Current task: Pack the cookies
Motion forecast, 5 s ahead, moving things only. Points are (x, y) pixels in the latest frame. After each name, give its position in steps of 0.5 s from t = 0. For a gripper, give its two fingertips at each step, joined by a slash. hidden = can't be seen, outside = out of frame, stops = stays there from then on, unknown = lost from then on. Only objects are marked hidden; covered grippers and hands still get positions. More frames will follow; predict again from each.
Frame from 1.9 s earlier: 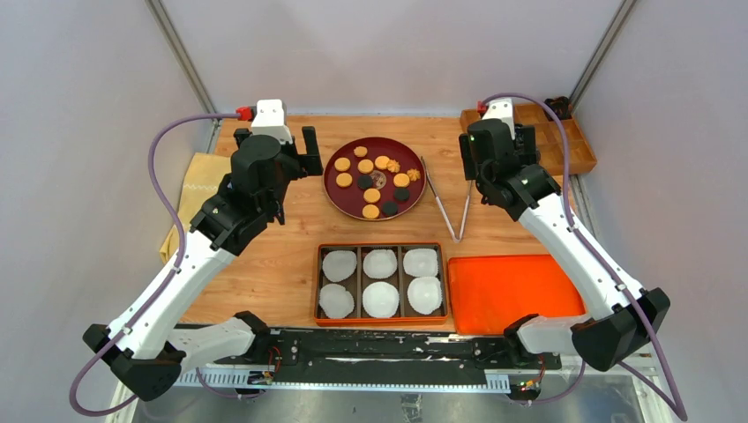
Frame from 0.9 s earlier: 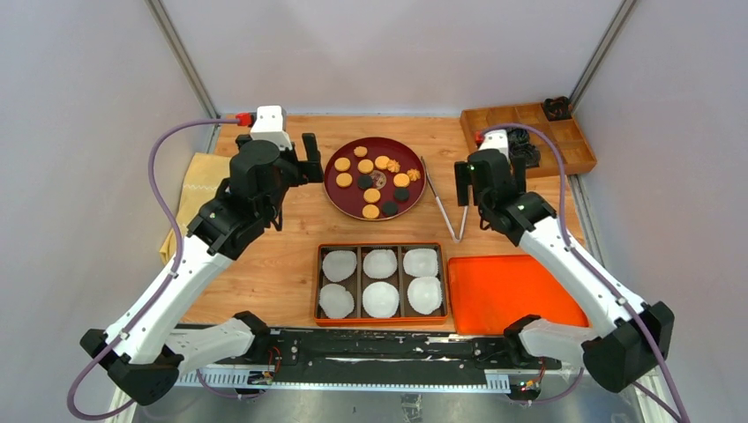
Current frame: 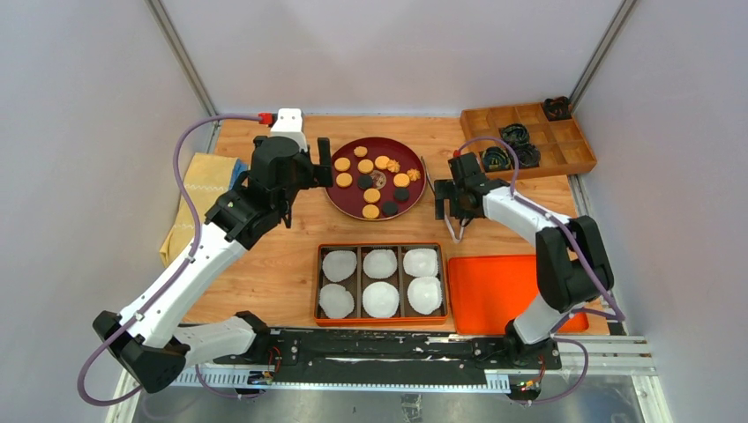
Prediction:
metal tongs: (450, 201) (450, 201) (450, 200) (453, 195) (461, 184) (449, 186) (439, 192) (448, 181) (455, 176) (456, 177) (441, 184)
orange six-compartment box with paper cups: (381, 283) (381, 283) (381, 283) (381, 283) (381, 283) (381, 283) (381, 283) (381, 283) (381, 283) (377, 261) (375, 253)
robot's left gripper: (288, 159)/(328, 159) (289, 160)/(329, 161) (289, 162)/(329, 163) (290, 163)/(330, 165) (291, 165)/(331, 167) (299, 174)/(336, 177) (317, 203)/(343, 206) (360, 257)/(363, 258) (375, 261)/(376, 261) (366, 232)/(367, 232) (372, 223)/(372, 223)
robot's right gripper: (442, 215)/(474, 214) (440, 212)/(471, 211) (438, 205)/(468, 205) (448, 207)/(469, 207) (457, 186)/(478, 186) (447, 194)/(465, 191) (434, 203)/(450, 199) (440, 194)/(458, 191) (449, 187)/(468, 184) (450, 191)/(469, 188) (439, 194)/(457, 190)

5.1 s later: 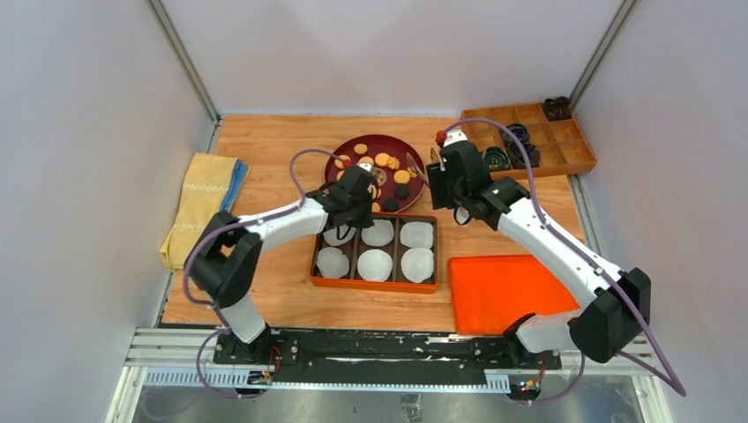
metal tongs: (437, 186) (422, 186) (410, 183) (408, 182) (411, 174) (409, 177) (407, 180) (406, 179) (404, 177) (399, 181) (378, 213)
flower-shaped golden cookie: (393, 162) (393, 162) (393, 162) (393, 162) (392, 163) (392, 164) (392, 164) (389, 164) (385, 165) (376, 168) (352, 201)
robot's left gripper: (369, 220)/(371, 220) (339, 201)/(348, 201) (330, 205)/(339, 205) (329, 207)/(338, 207) (326, 203)/(336, 203) (321, 203)/(333, 203) (319, 202)/(333, 202) (319, 202)/(333, 202) (319, 202)/(333, 202) (316, 200)/(330, 200) (279, 165)/(295, 161)
robot's right gripper: (435, 195)/(452, 191) (410, 191)/(428, 185) (408, 192)/(423, 187) (407, 189)/(420, 184) (411, 179)/(423, 175) (410, 187)/(421, 184) (407, 186)/(419, 182) (402, 179)/(416, 175) (402, 183)/(414, 179) (403, 178)/(415, 174) (375, 211)/(386, 204)

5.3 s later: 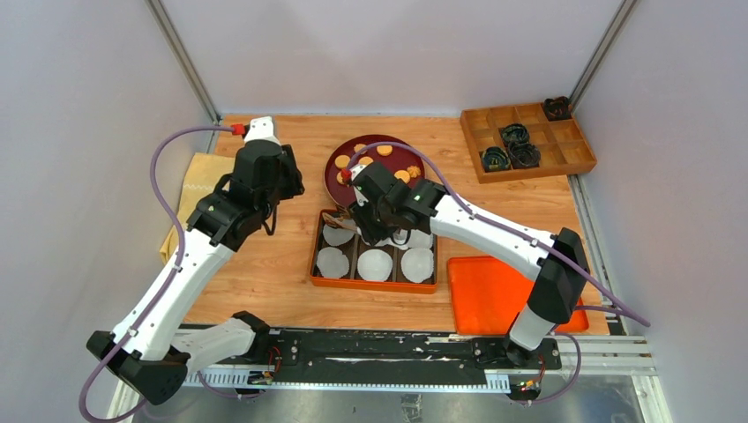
metal tongs: (367, 230) (366, 233) (365, 235) (365, 231) (377, 205) (384, 190) (384, 192) (389, 186) (401, 210) (404, 230) (404, 243)
flower-shaped golden cookie: (339, 219) (337, 226) (336, 234) stops
round black cookie: hidden hidden hidden hidden (366, 179) hidden hidden (372, 168) (375, 191) (379, 211) (382, 228)
robot's left gripper: (283, 175)/(299, 173) (286, 181)/(304, 178) (286, 180)/(312, 177) (292, 180)/(323, 178) (285, 174)/(316, 170) (285, 178)/(317, 174) (285, 179)/(317, 175) (285, 181)/(316, 178) (291, 184)/(321, 181) (296, 185)/(325, 182) (298, 185)/(328, 182)
robot's right gripper: (366, 237)/(377, 228) (370, 243)/(381, 235) (364, 240)/(375, 232) (364, 240)/(376, 231) (379, 209)/(392, 202) (384, 199)/(397, 192) (385, 197)/(397, 191) (386, 196)/(398, 191) (406, 199)/(419, 194) (402, 256)/(415, 248) (404, 253)/(417, 246)

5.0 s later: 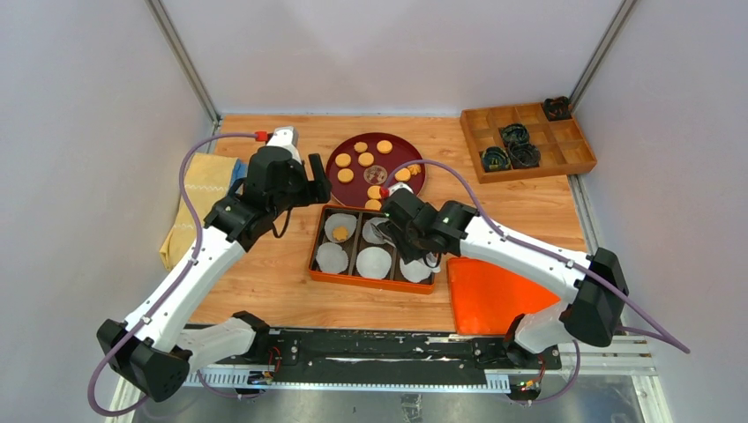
metal tongs: (404, 244) (409, 220) (413, 196) (413, 195) (411, 195) (408, 189) (422, 191) (433, 229) (439, 250) (437, 243) (431, 227)
round golden cookie: (402, 174) hidden hidden hidden (400, 173) (396, 173) (406, 170) (418, 207) (424, 232) (423, 236) (421, 238)
robot's left gripper: (300, 186)/(330, 183) (300, 183)/(332, 181) (301, 182)/(332, 181) (298, 181)/(331, 181) (299, 182)/(332, 181) (299, 183)/(331, 182) (299, 183)/(331, 181) (306, 183)/(337, 182) (309, 185)/(339, 183) stops
robot's right gripper: (405, 253)/(418, 246) (401, 242)/(416, 234) (410, 200)/(425, 194) (412, 202)/(426, 197) (408, 205)/(421, 202) (404, 197)/(416, 194) (415, 188)/(430, 185) (436, 240)/(450, 236) (440, 260)/(454, 255) (438, 259)/(453, 255) (433, 246)/(449, 241)

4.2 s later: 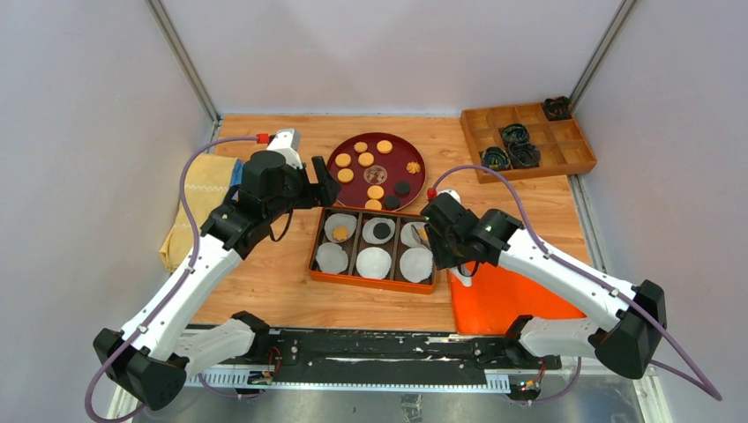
metal tongs: (441, 252) (435, 236) (428, 219) (416, 208) (415, 202) (413, 201) (413, 198) (396, 218) (379, 240) (363, 261) (359, 270)
round black cookie: (402, 188) (402, 188) (402, 188) hidden hidden hidden hidden hidden hidden (335, 250) (333, 261)
robot's left gripper: (309, 185)/(339, 184) (312, 185)/(343, 184) (315, 183)/(345, 183) (311, 182)/(342, 182) (309, 181)/(341, 182) (309, 181)/(341, 182) (309, 183)/(340, 184) (305, 184)/(338, 184) (265, 164)/(298, 153) (266, 177)/(296, 164) (271, 181)/(301, 168)
robot's right gripper: (439, 260)/(454, 256) (436, 257)/(453, 251) (427, 229)/(443, 225) (412, 215)/(427, 209) (412, 210)/(427, 205) (410, 209)/(425, 204) (410, 208)/(423, 204) (409, 200)/(423, 196) (377, 240)/(389, 231) (364, 271)/(375, 260) (359, 278)/(370, 267)

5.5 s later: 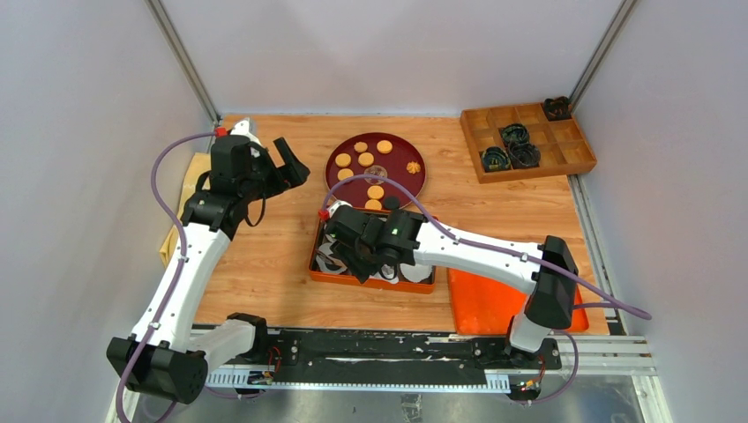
metal tongs: (358, 263) (360, 238) (363, 209) (365, 190) (365, 192) (375, 189) (391, 208) (396, 263) (398, 274) (396, 276) (395, 256)
round golden cookie: (345, 175) (345, 175) (345, 175) (345, 175) hidden hidden (369, 190) (370, 249) (374, 260) (377, 265) (378, 265)
robot's left gripper: (276, 181)/(307, 169) (278, 181)/(309, 169) (271, 168)/(302, 156) (270, 166)/(302, 154) (270, 169)/(302, 157) (273, 173)/(305, 161) (277, 174)/(307, 162) (280, 178)/(309, 166) (282, 179)/(311, 167) (285, 176)/(314, 165) (287, 175)/(316, 165)
robot's right gripper: (358, 272)/(370, 260) (357, 250)/(369, 238) (369, 207)/(382, 198) (365, 199)/(378, 191) (363, 201)/(375, 194) (373, 191)/(385, 185) (389, 226)/(402, 217) (395, 273)/(407, 264) (397, 283)/(409, 273) (395, 285)/(412, 272) (393, 270)/(408, 260)

